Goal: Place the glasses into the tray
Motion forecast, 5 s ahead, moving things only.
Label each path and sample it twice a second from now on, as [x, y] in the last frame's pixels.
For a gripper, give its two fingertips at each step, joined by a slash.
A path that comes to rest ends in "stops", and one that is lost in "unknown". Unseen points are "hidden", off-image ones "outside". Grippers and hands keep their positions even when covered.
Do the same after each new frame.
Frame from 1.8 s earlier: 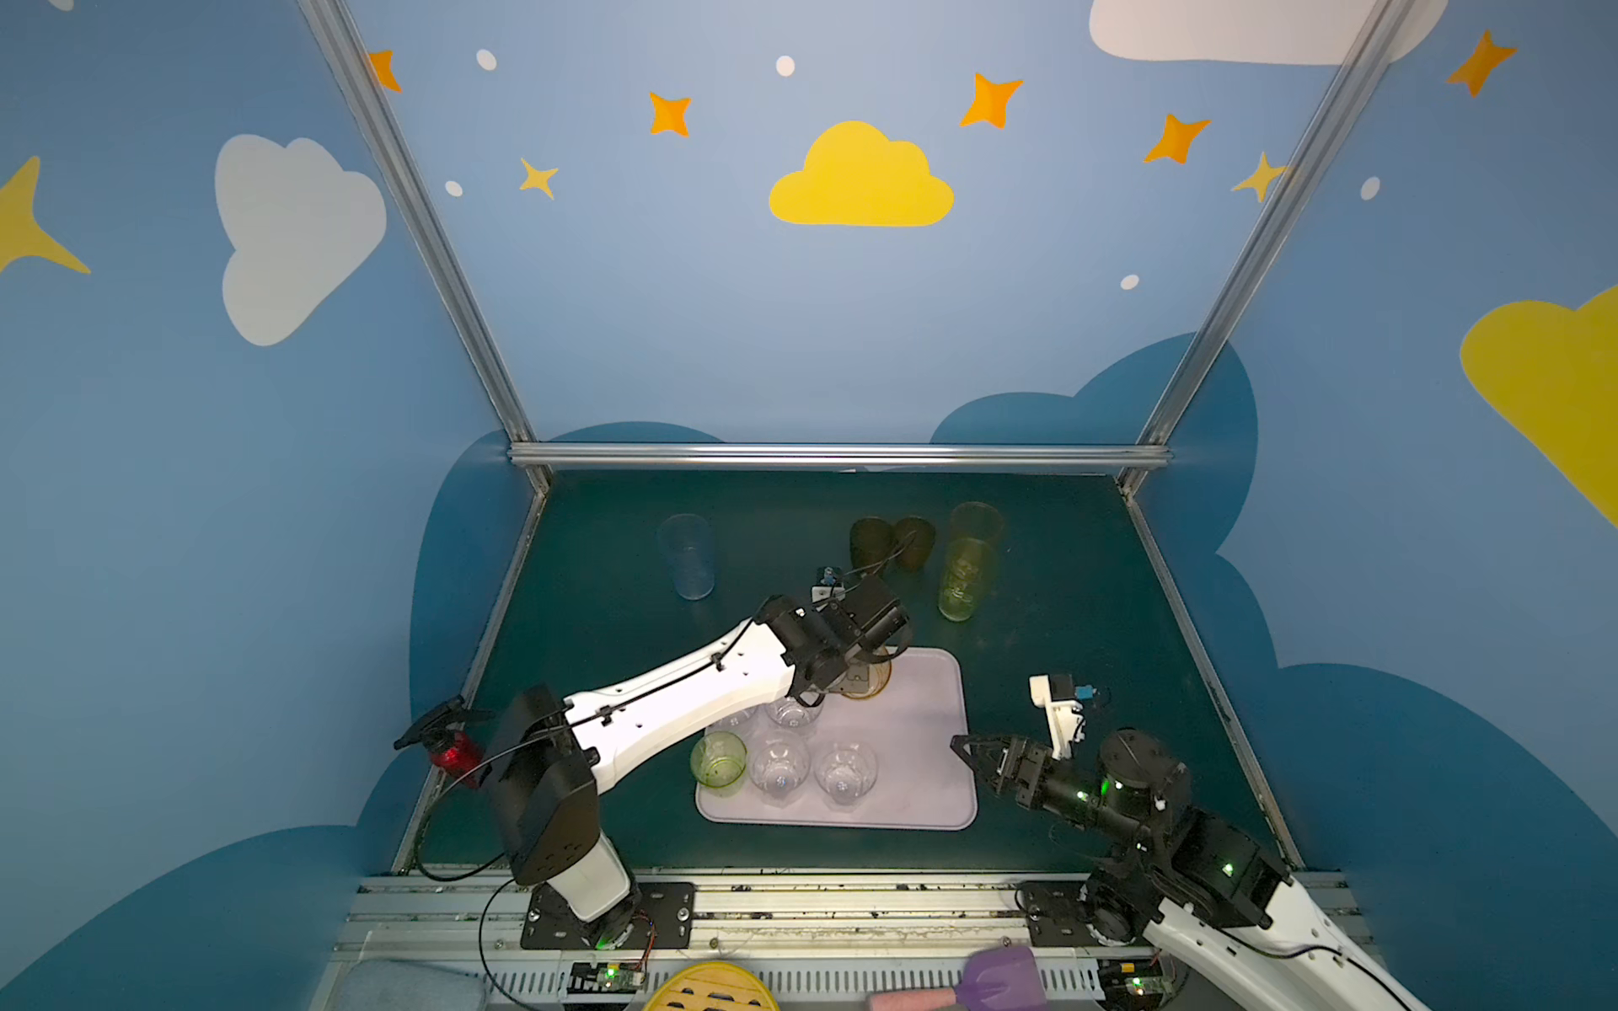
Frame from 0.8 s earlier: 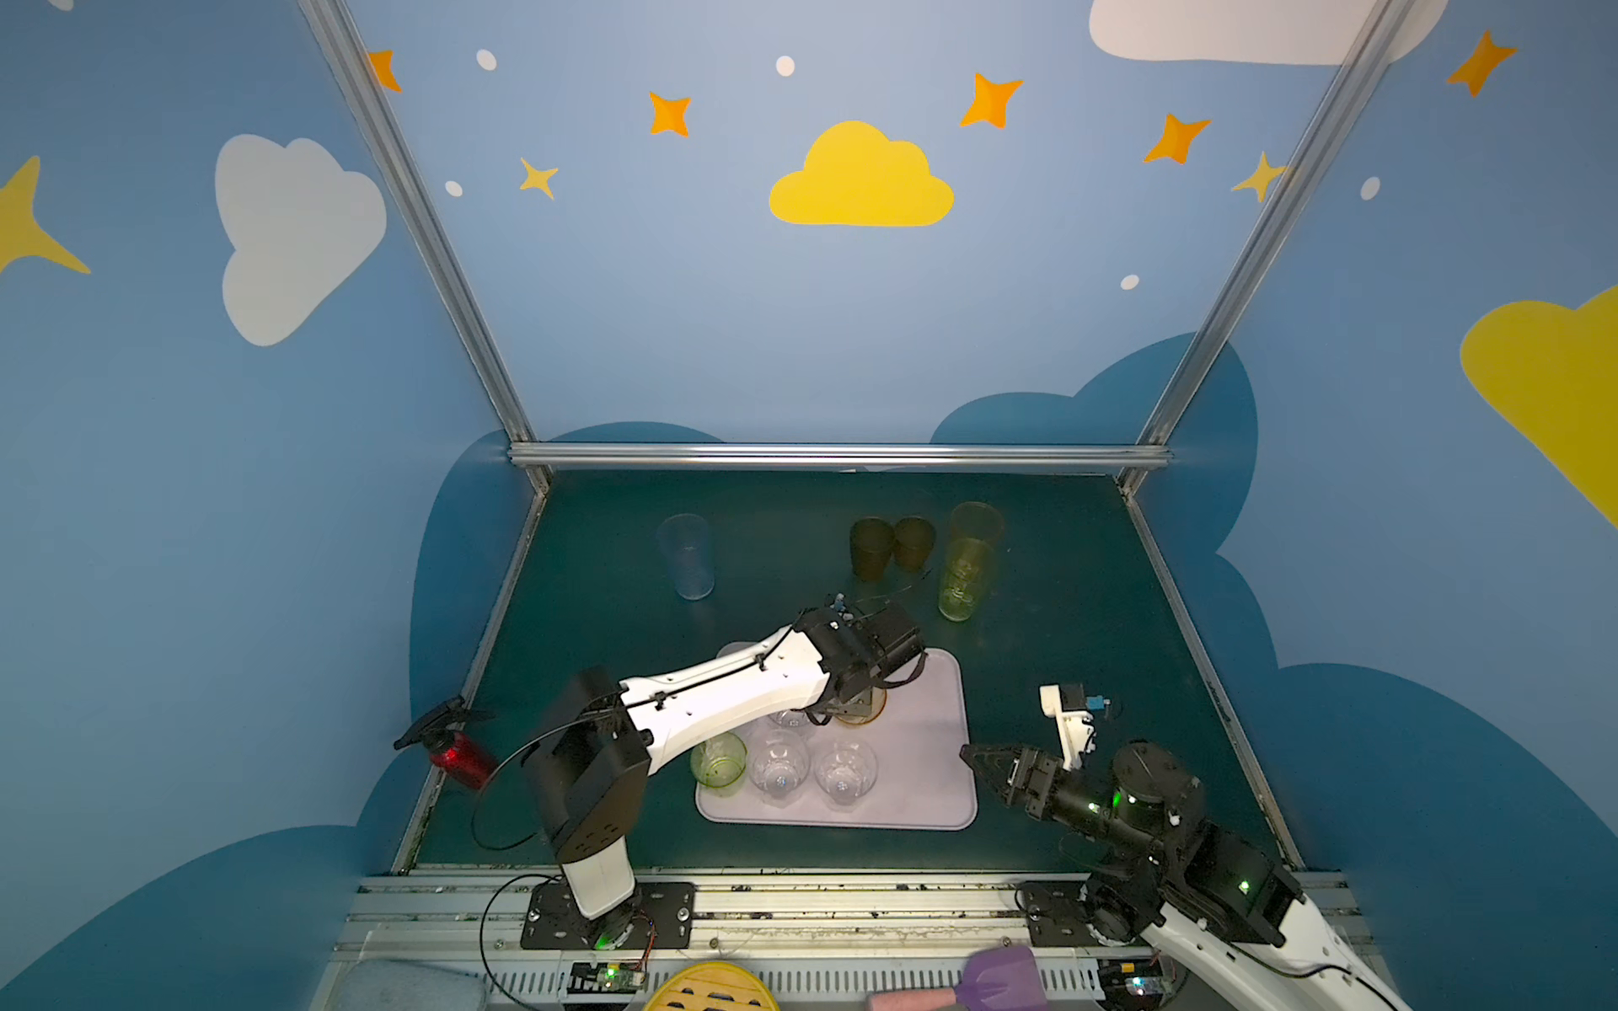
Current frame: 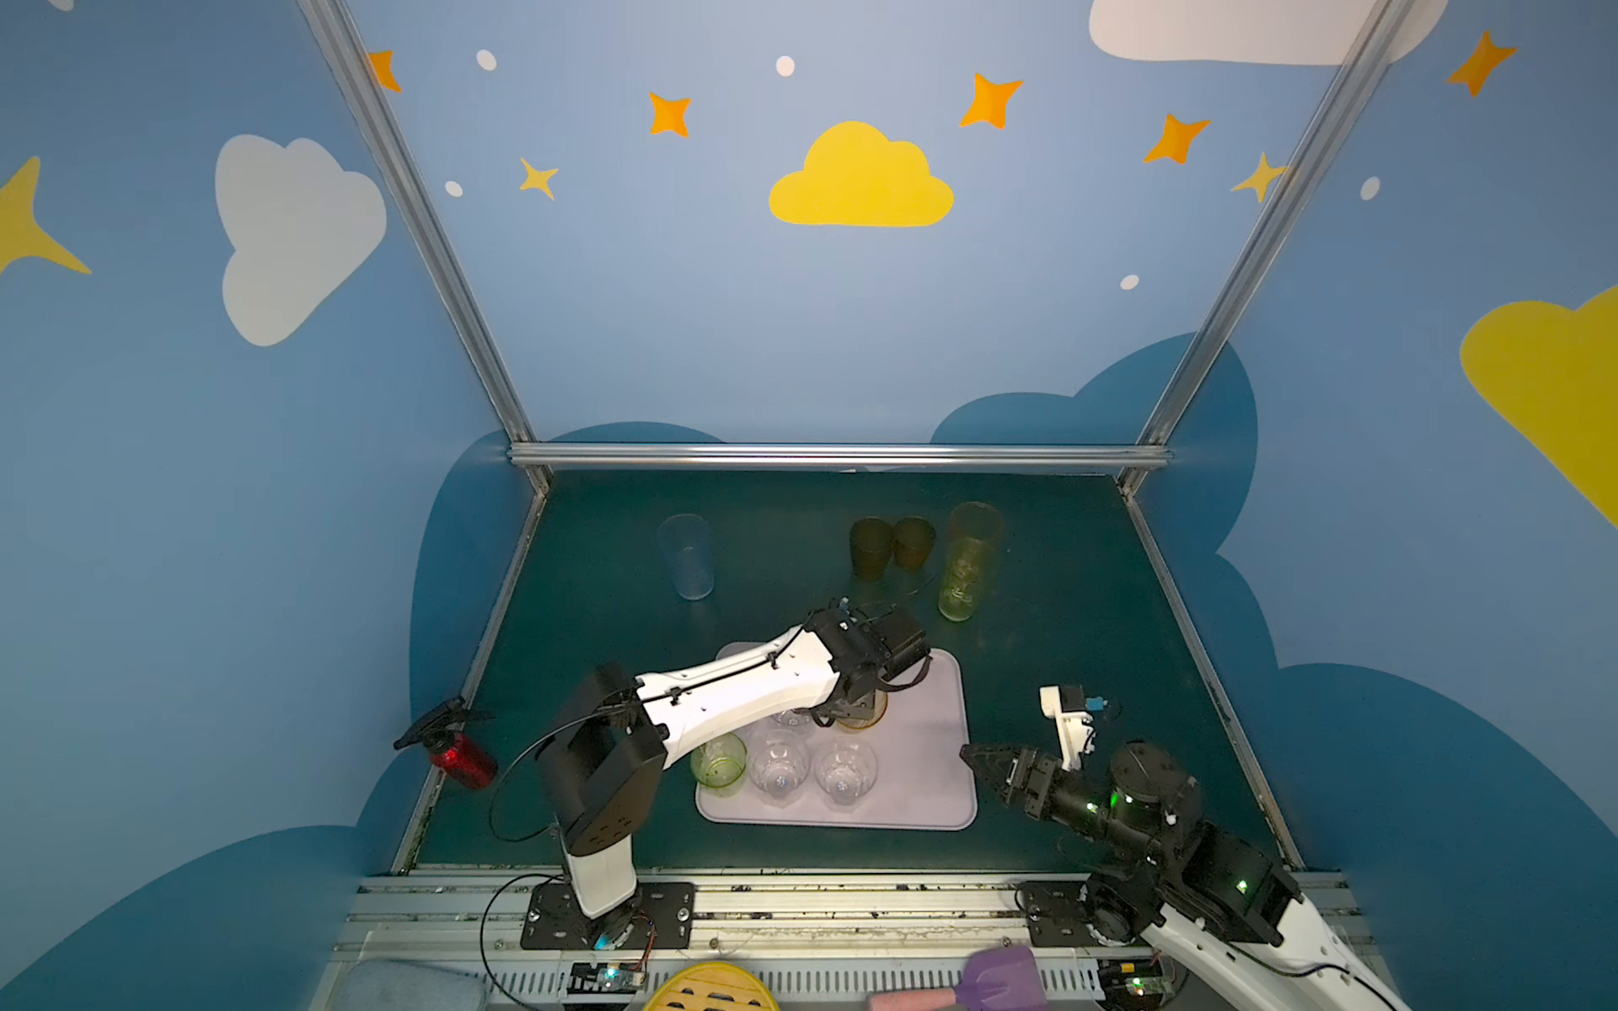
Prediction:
robot's left gripper: [827, 696]/[828, 696] [820, 696]/[831, 699] [807, 686]/[843, 694] [763, 647]/[834, 659] [695, 665]/[767, 665] [695, 683]/[764, 682] stops
robot's right gripper: [963, 750]/[986, 756] [963, 748]/[987, 755] [961, 750]/[986, 758] [951, 743]/[982, 755] [920, 690]/[959, 703] [884, 595]/[918, 613] [873, 551]/[895, 566] [874, 540]/[893, 554] stops

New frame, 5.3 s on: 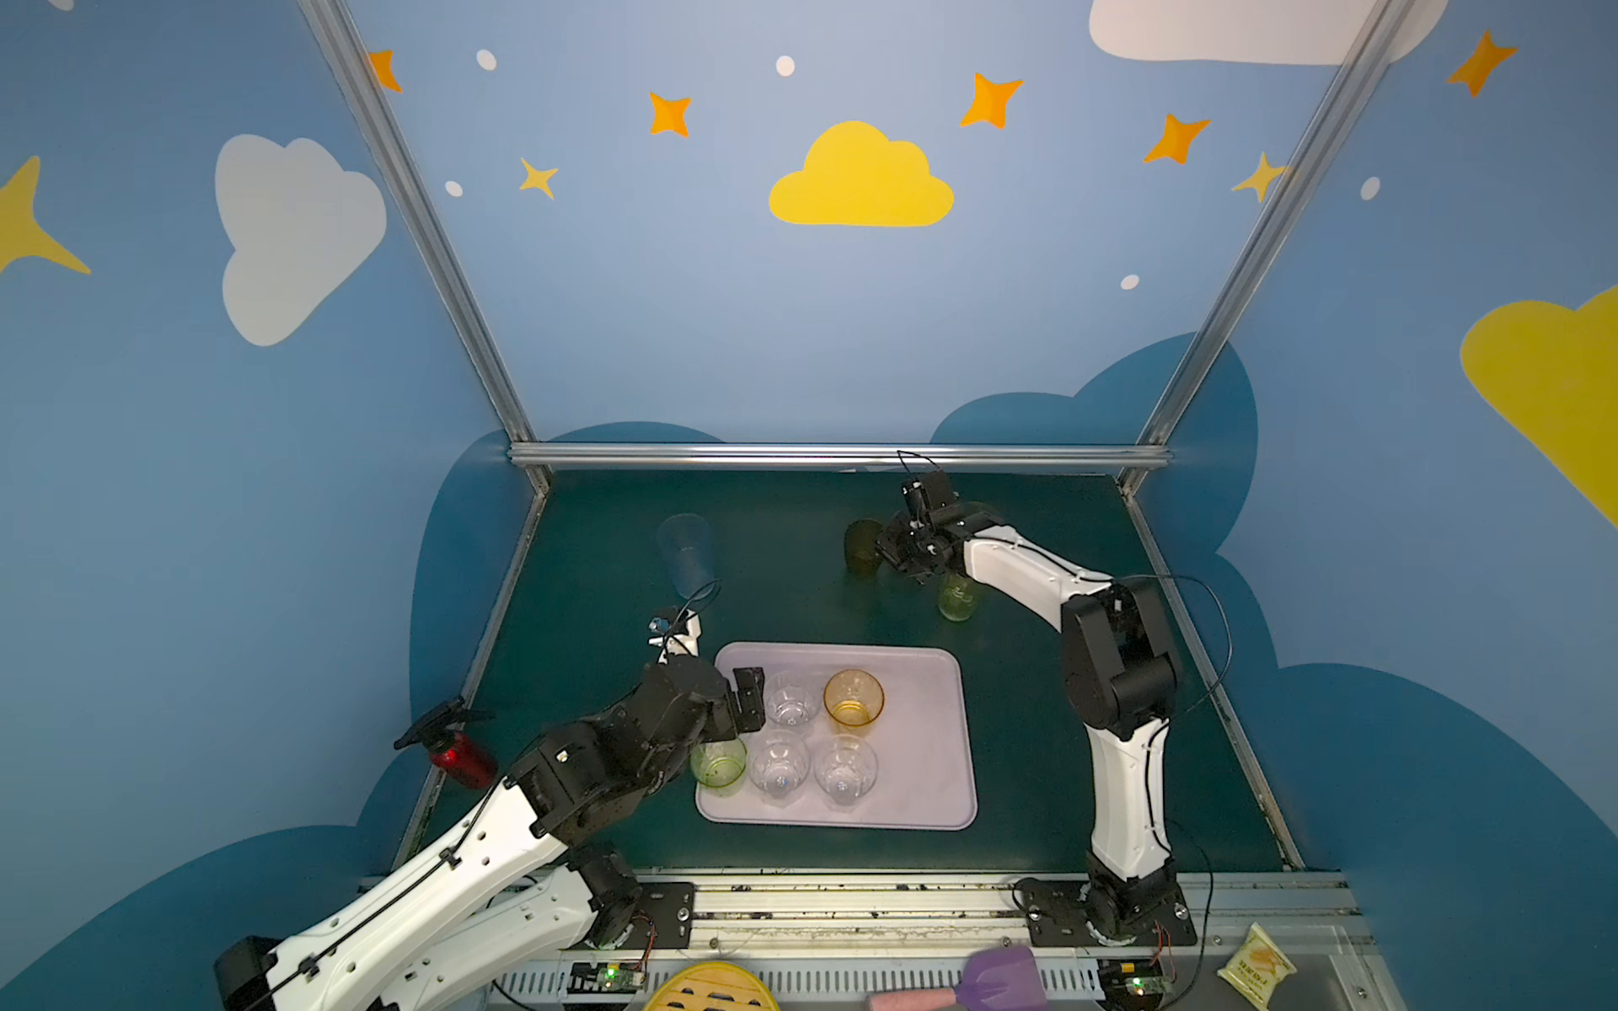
tall brown glass: [865, 548] [859, 551] [857, 541] [868, 552] [901, 606] [941, 659] [971, 705] [970, 730] [957, 746] [942, 759] [932, 769]
robot's left gripper: [693, 680]/[762, 679] [693, 681]/[762, 679] [694, 681]/[762, 679] [697, 686]/[763, 681] [713, 695]/[777, 689] [742, 703]/[804, 697] [759, 710]/[821, 705] [781, 710]/[842, 708] stops
robot's right gripper: [879, 548]/[885, 553] [878, 562]/[878, 562] [876, 549]/[876, 549] [887, 552]/[887, 552] [932, 613]/[932, 613] [986, 669]/[986, 669] [1003, 708]/[1003, 708] [998, 733]/[998, 733] [984, 749]/[984, 749] [970, 760]/[970, 760] [960, 770]/[960, 770]

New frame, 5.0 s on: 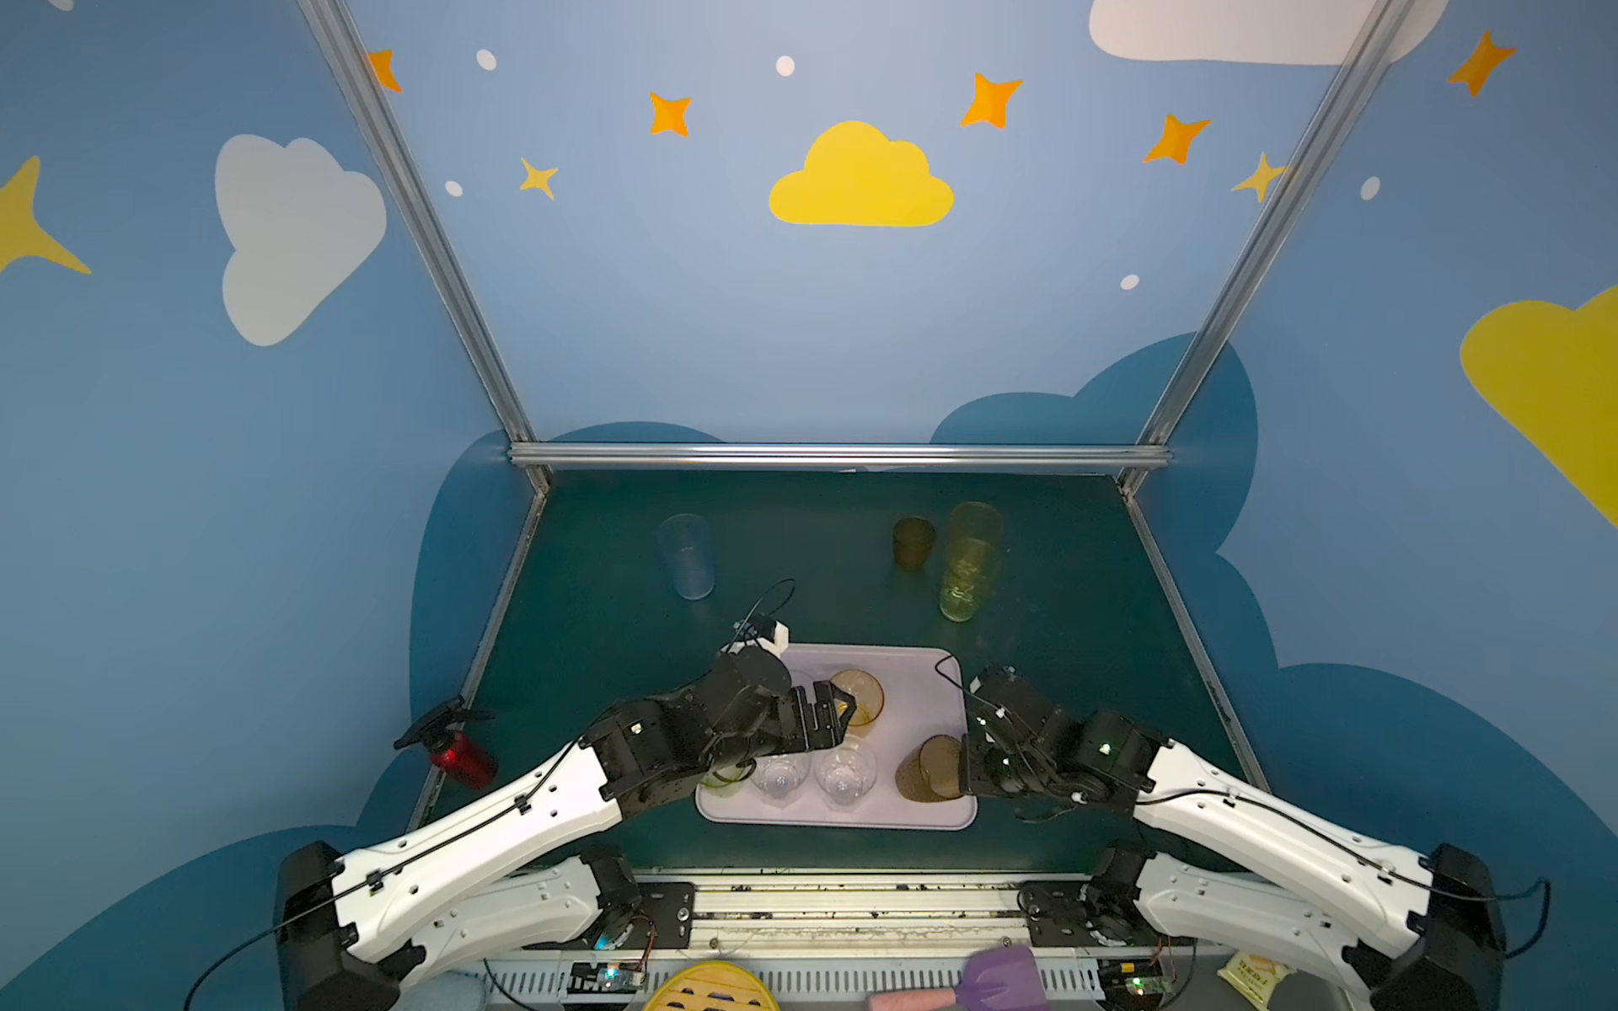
robot's left gripper: [793, 710]/[855, 709] [790, 710]/[852, 708] [788, 710]/[851, 709] [788, 710]/[851, 709] [791, 706]/[855, 706] [796, 696]/[861, 697] [792, 665]/[856, 657] [811, 611]/[871, 597] [851, 571]/[903, 561] [864, 556]/[901, 548] [873, 548]/[903, 540]
robot's right gripper: [961, 769]/[961, 769] [949, 775]/[949, 775] [933, 769]/[948, 769] [917, 760]/[944, 762] [915, 754]/[949, 756] [924, 743]/[957, 746] [943, 741]/[975, 745] [955, 759]/[994, 761] [972, 761]/[1009, 760] [994, 762]/[1030, 763] [991, 759]/[1028, 762]

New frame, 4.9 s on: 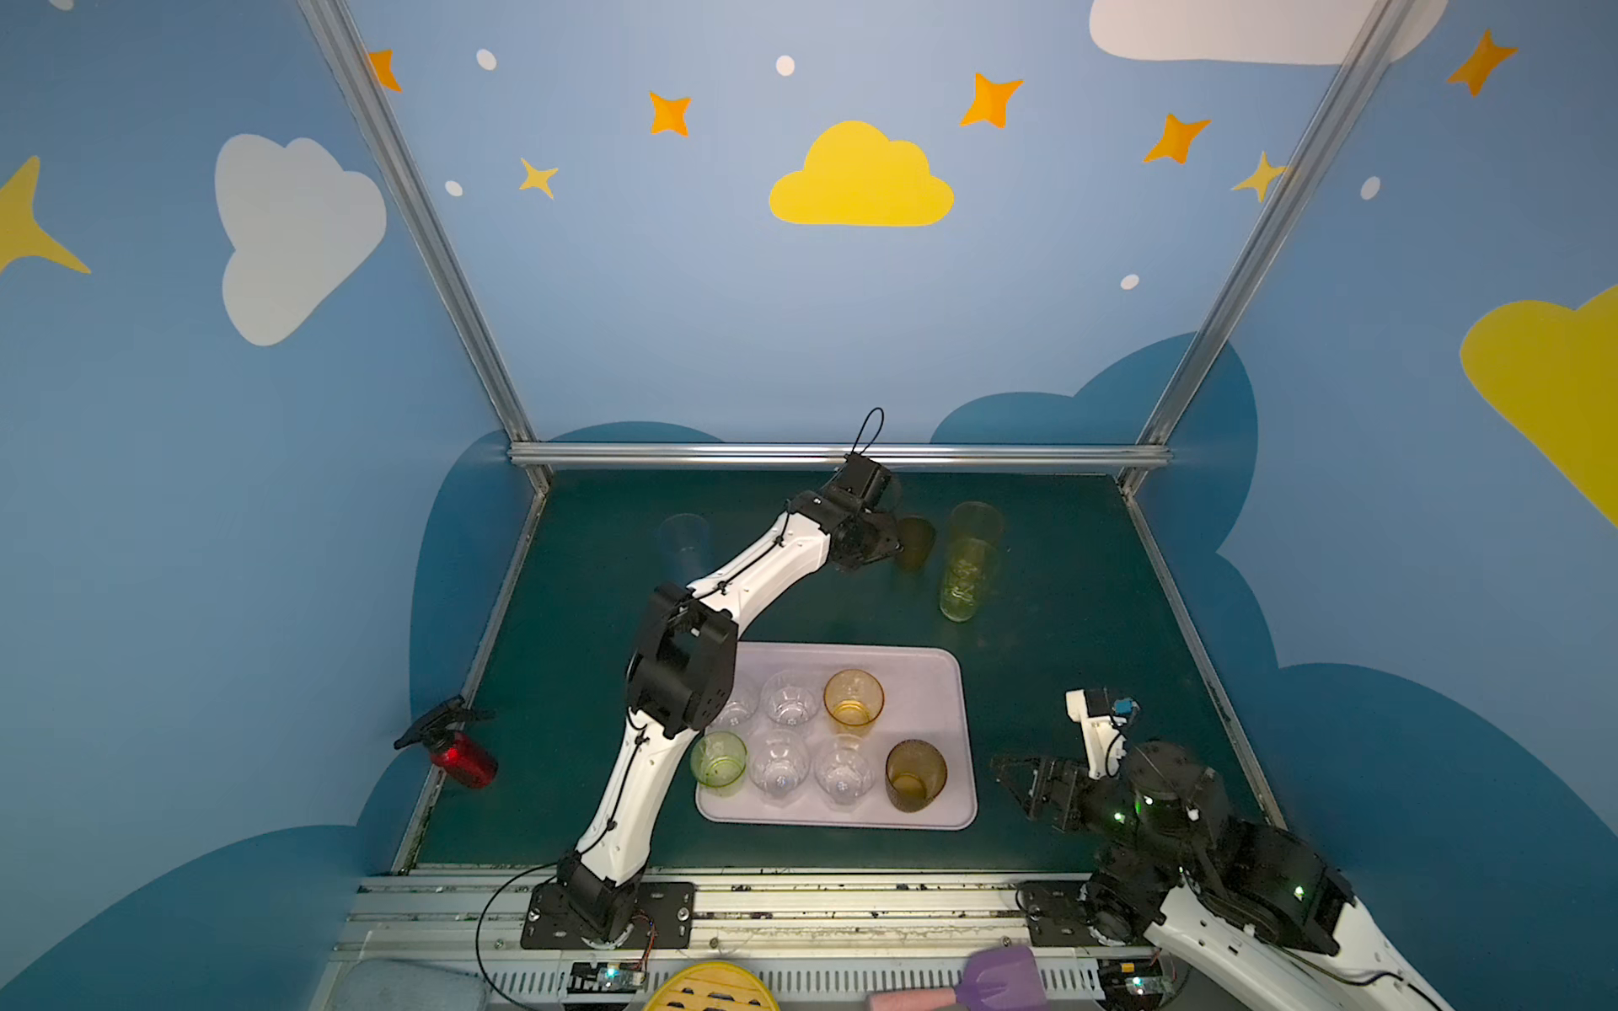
short brown glass: [913, 543] [913, 543] [913, 543] [911, 543] [905, 542] [899, 541] [889, 550] [868, 565] [862, 580] [878, 618] [893, 658]
robot's left gripper: [870, 549]/[901, 541] [883, 549]/[907, 541] [892, 540]/[912, 532] [886, 539]/[903, 532] [881, 540]/[891, 536] [880, 543]/[880, 543] [872, 556]/[873, 555] [847, 570]/[848, 570] [838, 579]/[838, 579] [859, 619]/[860, 620] [868, 656]/[869, 656]

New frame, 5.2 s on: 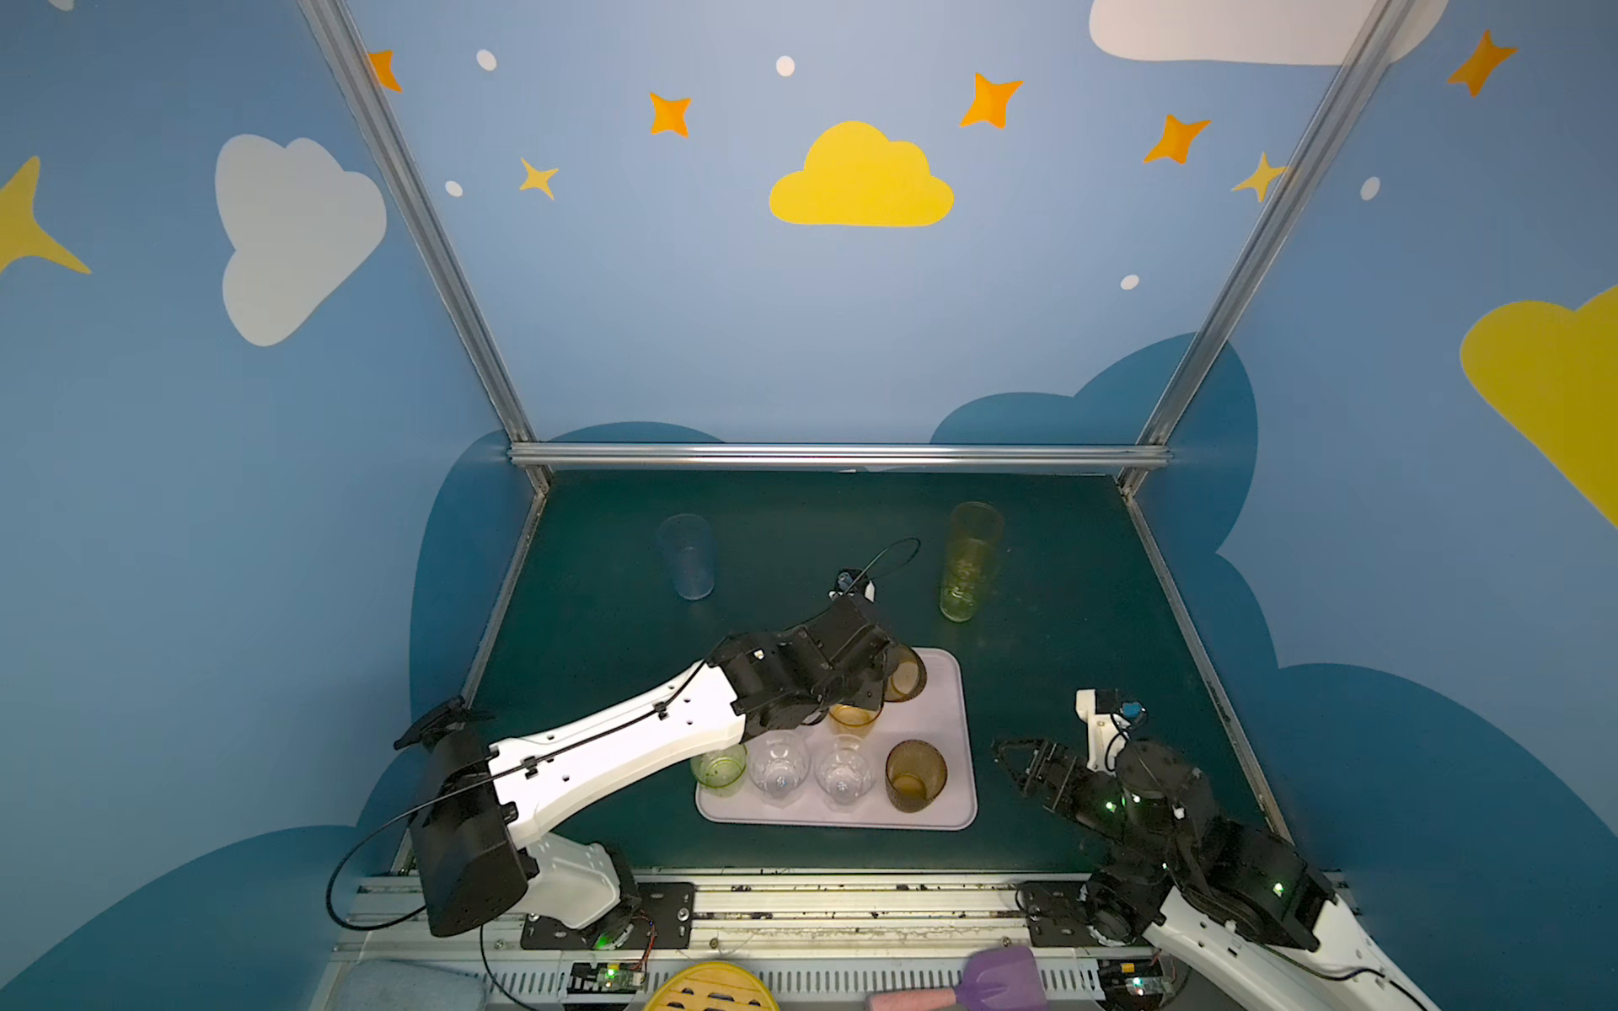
short brown glass: [898, 672] [898, 682] [906, 689] [914, 697] stops
robot's left gripper: [872, 664]/[873, 665] [874, 673]/[875, 673] [884, 677]/[885, 678] [892, 686]/[893, 686] [896, 690]/[897, 690] [892, 693]/[893, 693] [892, 691]/[900, 695] [873, 675]/[916, 696] [834, 623]/[902, 648] [725, 599]/[796, 599] [658, 565]/[728, 546]
robot's right gripper: [994, 742]/[1027, 760] [996, 749]/[1028, 768] [997, 755]/[1029, 775] [998, 754]/[1030, 774] [1002, 750]/[1036, 771] [1006, 751]/[1041, 772] [1008, 751]/[1043, 772] [1010, 753]/[1045, 774] [1009, 745]/[1047, 765] [986, 716]/[1031, 727] [978, 679]/[1030, 681]

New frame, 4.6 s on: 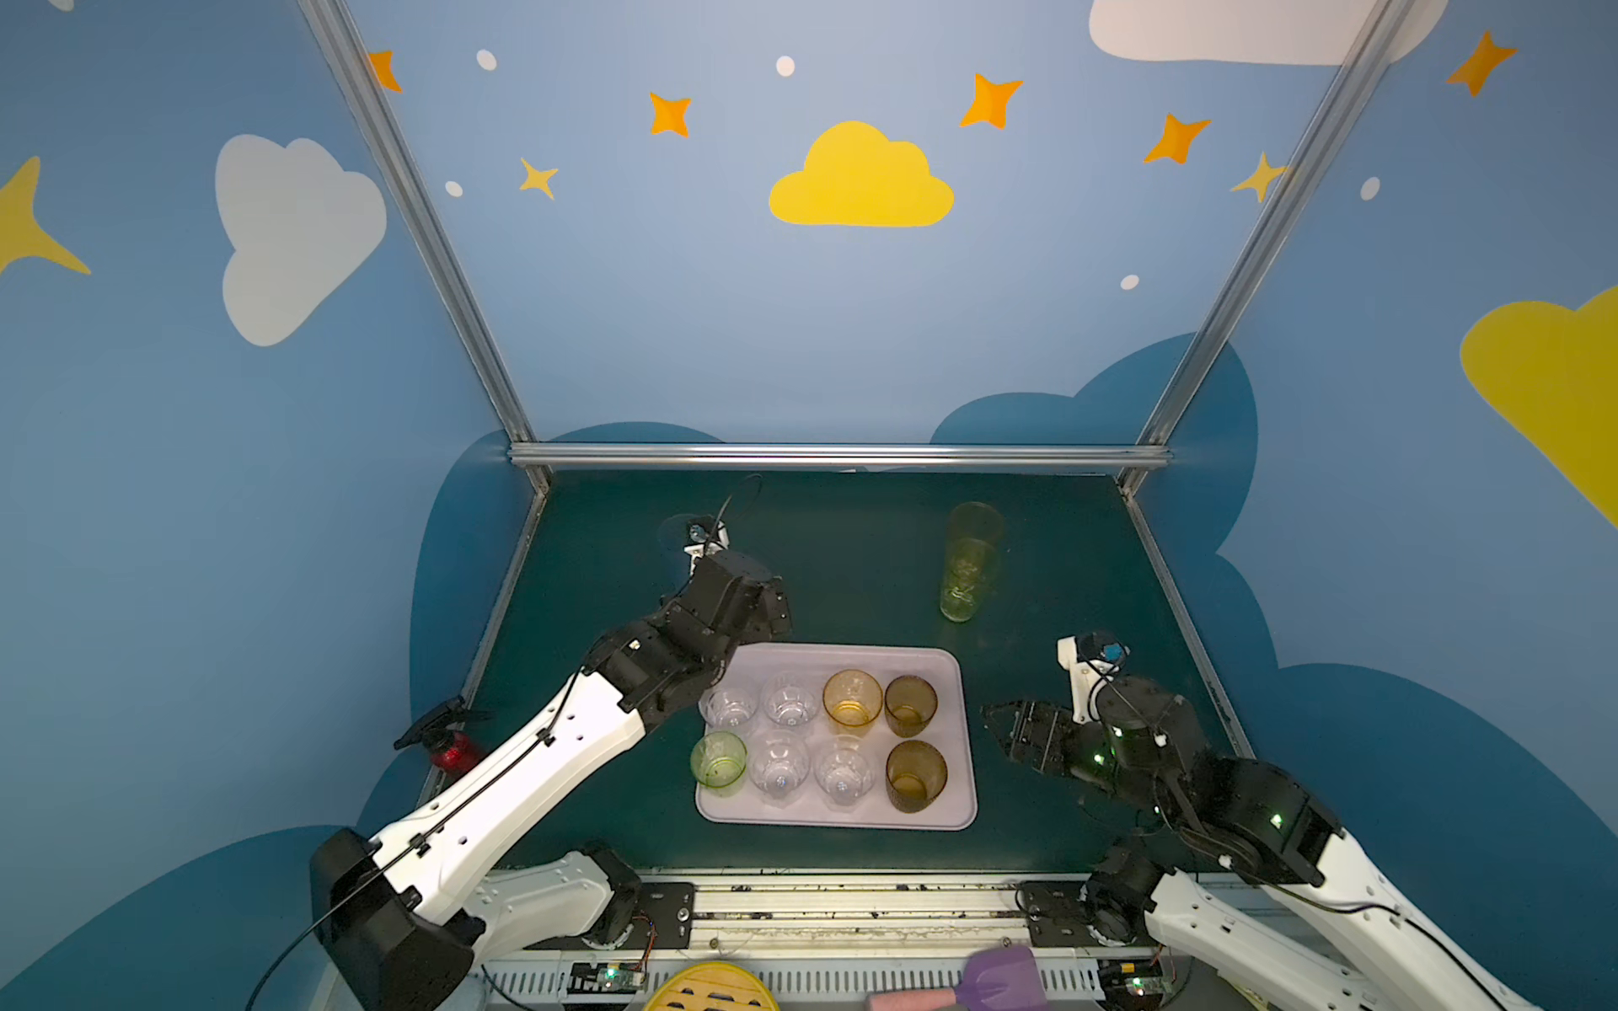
tall pale blue glass: [688, 556] [688, 556] [688, 556] [688, 556] [688, 556] [688, 556] [688, 556] [692, 556] [697, 559] [711, 573] [729, 588]
robot's left gripper: [706, 593]/[777, 588] [647, 560]/[715, 539] [619, 568]/[677, 537] [643, 548]/[673, 529] [661, 543]/[677, 533] [662, 549]/[676, 541] [664, 543]/[668, 541] [662, 547]/[662, 547] [658, 554]/[658, 554] [675, 571]/[675, 571] [690, 583]/[690, 583]
robot's right gripper: [982, 706]/[1029, 715] [978, 678]/[1030, 679] [972, 679]/[1021, 678] [964, 690]/[1009, 686] [967, 693]/[1012, 691] [969, 694]/[1014, 693] stops

